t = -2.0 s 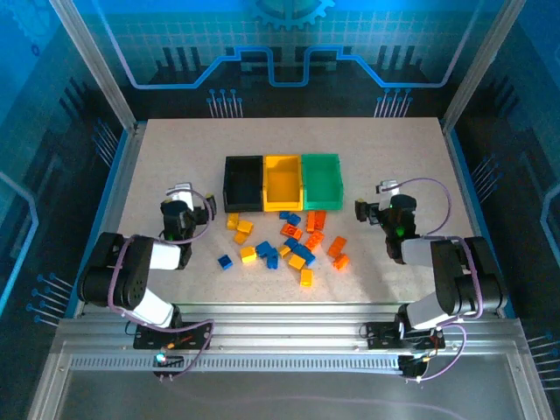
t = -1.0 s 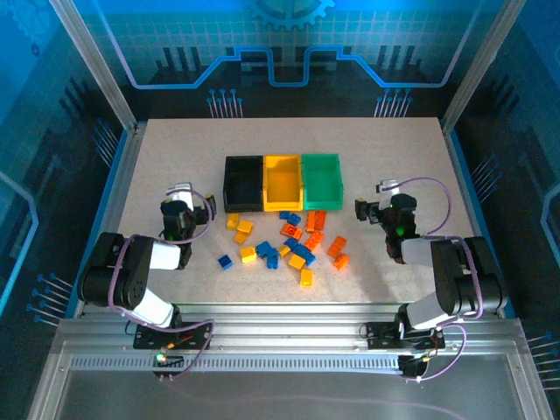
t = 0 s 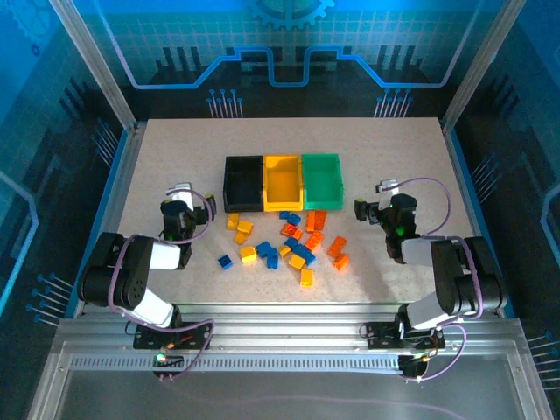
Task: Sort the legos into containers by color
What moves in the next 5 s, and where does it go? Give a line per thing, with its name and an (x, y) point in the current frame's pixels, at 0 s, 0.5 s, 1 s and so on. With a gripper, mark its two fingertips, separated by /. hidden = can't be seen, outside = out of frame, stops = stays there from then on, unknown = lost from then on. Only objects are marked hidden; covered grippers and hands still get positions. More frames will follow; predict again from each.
small orange lego brick: (341, 261) (341, 261) (341, 261) (341, 261) (342, 261) (342, 262) (344, 263) hidden hidden hidden (314, 188)
robot's left gripper: (177, 199)/(206, 196) (165, 193)/(196, 187) (142, 189)/(159, 165) (174, 186)/(186, 164) (227, 224)/(244, 208) (229, 235)/(246, 219) (229, 236)/(246, 220) (229, 238)/(246, 221) (225, 246)/(243, 227) (217, 248)/(234, 230) (212, 248)/(232, 235)
robot's right gripper: (361, 199)/(390, 195) (370, 180)/(401, 180) (396, 164)/(422, 182) (350, 199)/(376, 206) (337, 247)/(361, 252) (339, 259)/(357, 266) (343, 263)/(355, 267) (339, 245)/(348, 246) (319, 179)/(328, 180) (313, 173)/(331, 175) (320, 193)/(339, 195)

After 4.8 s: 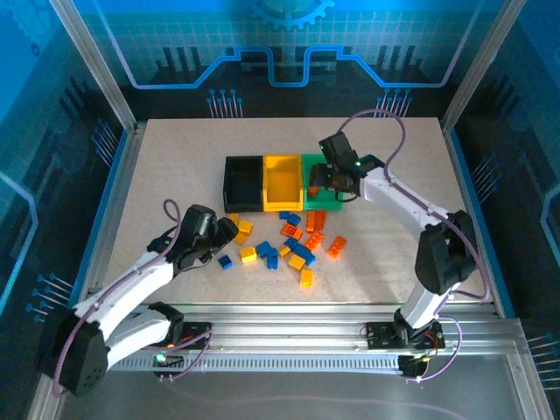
small blue lego brick: (225, 262) (225, 262) hidden hidden hidden (284, 184) stops
robot's left gripper: (214, 245)/(232, 230) (212, 262)/(231, 251) (213, 269)/(225, 262) (238, 240)/(247, 237) (281, 182)/(290, 180) (275, 179)/(296, 174) (241, 231)/(269, 222) (238, 252)/(257, 245) (233, 254)/(251, 247) (232, 254)/(251, 247) (236, 254)/(245, 251)
robot's right gripper: (316, 178)/(335, 181) (323, 200)/(341, 203) (323, 201)/(341, 204) (328, 202)/(347, 206) (334, 206)/(353, 210) (336, 204)/(355, 209) (337, 208)/(357, 213) stops

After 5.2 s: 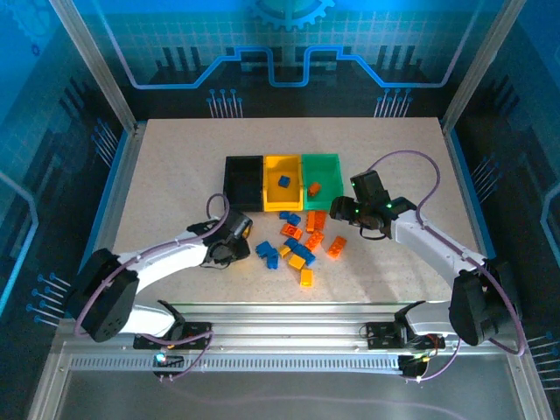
long orange lego brick: (337, 247) (337, 247) (337, 247) (337, 247) (336, 246) hidden hidden hidden (328, 179) stops
robot's left gripper: (233, 253)/(242, 250) (236, 184)/(245, 180) (237, 179)/(255, 171) (244, 192)/(272, 181) (231, 236)/(257, 225) (228, 244)/(253, 232) (225, 251)/(250, 239) (224, 256)/(250, 243) (221, 255)/(246, 242) (214, 261)/(239, 247) (208, 262)/(233, 248)
robot's right gripper: (336, 210)/(356, 215) (336, 210)/(356, 216) (338, 219)/(358, 225) (339, 235)/(358, 242) (332, 245)/(349, 250) (338, 243)/(347, 245) (322, 177)/(331, 178) (314, 172)/(335, 174) (309, 244)/(334, 243) (299, 273)/(322, 269) (305, 278)/(320, 275)

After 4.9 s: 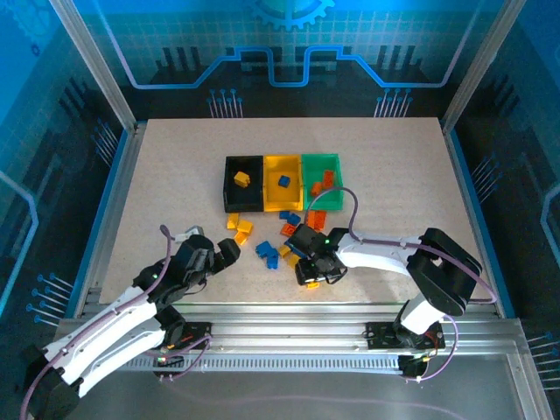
yellow lego brick: (312, 280) (304, 267) hidden hidden (238, 189) (238, 188) (238, 188) hidden hidden hidden (238, 188)
yellow lego brick: (245, 227) (245, 227) (245, 227) (245, 227) (245, 227) hidden hidden hidden hidden (250, 197) (252, 196)
robot's left gripper: (208, 262)/(233, 247) (207, 263)/(232, 249) (207, 268)/(231, 253) (208, 270)/(232, 255) (215, 259)/(239, 248) (233, 230)/(253, 226) (234, 226)/(252, 225) (241, 224)/(254, 224) (232, 193)/(244, 190) (236, 187)/(258, 181) (214, 208)/(241, 196)
robot's right gripper: (304, 278)/(322, 274) (299, 264)/(309, 262) (250, 184)/(259, 182) (232, 181)/(248, 179) (246, 184)/(264, 182) (283, 211)/(301, 209) (296, 204)/(314, 204) (300, 203)/(318, 203) (303, 205)/(322, 205) (303, 212)/(323, 213) (265, 241)/(286, 233)

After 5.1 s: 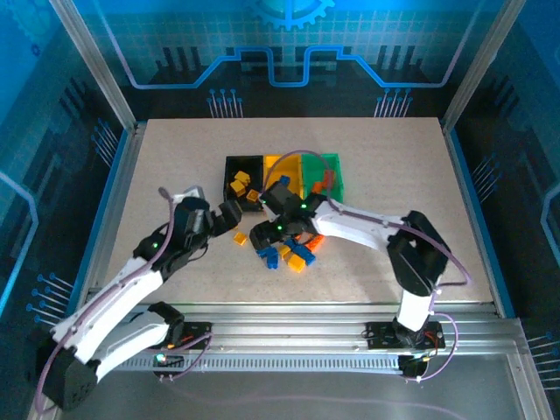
blue lego brick: (263, 249) (263, 249) hidden hidden (283, 191) hidden (284, 190) (284, 190) hidden hidden hidden
small blue lego brick: (272, 262) (272, 262) (272, 262) (272, 262) (272, 262) (272, 262) hidden hidden hidden hidden (293, 198)
robot's left gripper: (207, 221)/(234, 208) (194, 244)/(219, 229) (193, 246)/(219, 230) (200, 249)/(225, 234) (211, 250)/(236, 236) (244, 258)/(269, 255) (263, 259)/(280, 261) (265, 258)/(274, 259) (268, 216)/(277, 215) (276, 184)/(287, 183) (267, 189)/(297, 188)
robot's right gripper: (258, 241)/(279, 232) (257, 252)/(276, 241) (257, 248)/(268, 242) (276, 187)/(288, 185) (272, 181)/(291, 180) (288, 193)/(309, 193) (305, 207)/(326, 208) (308, 202)/(329, 204) (317, 205)/(338, 208) (324, 206)/(345, 210) (324, 206)/(346, 210)

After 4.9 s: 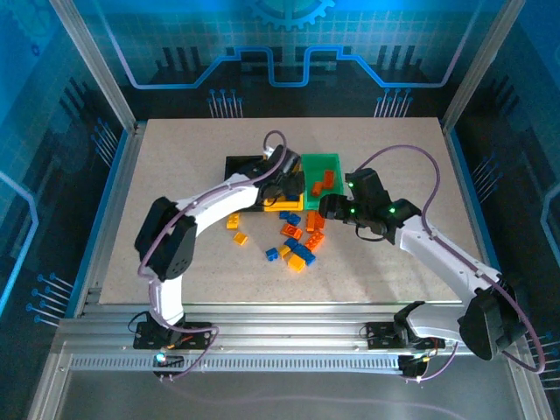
small blue lego brick: (272, 255) (272, 255) hidden hidden hidden hidden hidden (274, 197) stops
robot's left gripper: (272, 184)/(297, 182) (262, 236)/(288, 237) (264, 251)/(283, 253) (260, 255)/(277, 257) (267, 249)/(276, 251) (267, 225)/(277, 226) (277, 180)/(287, 180) (271, 178)/(296, 177) (250, 218)/(280, 215) (227, 244)/(255, 237) (218, 243)/(246, 234)
robot's right gripper: (324, 206)/(346, 210) (325, 212)/(346, 216) (325, 212)/(347, 216) (326, 212)/(347, 217) (327, 212)/(348, 217) (327, 212)/(348, 217) (328, 214)/(350, 219) (326, 221)/(348, 226) (304, 254)/(321, 252) (287, 257)/(304, 250) (281, 270)/(295, 262)

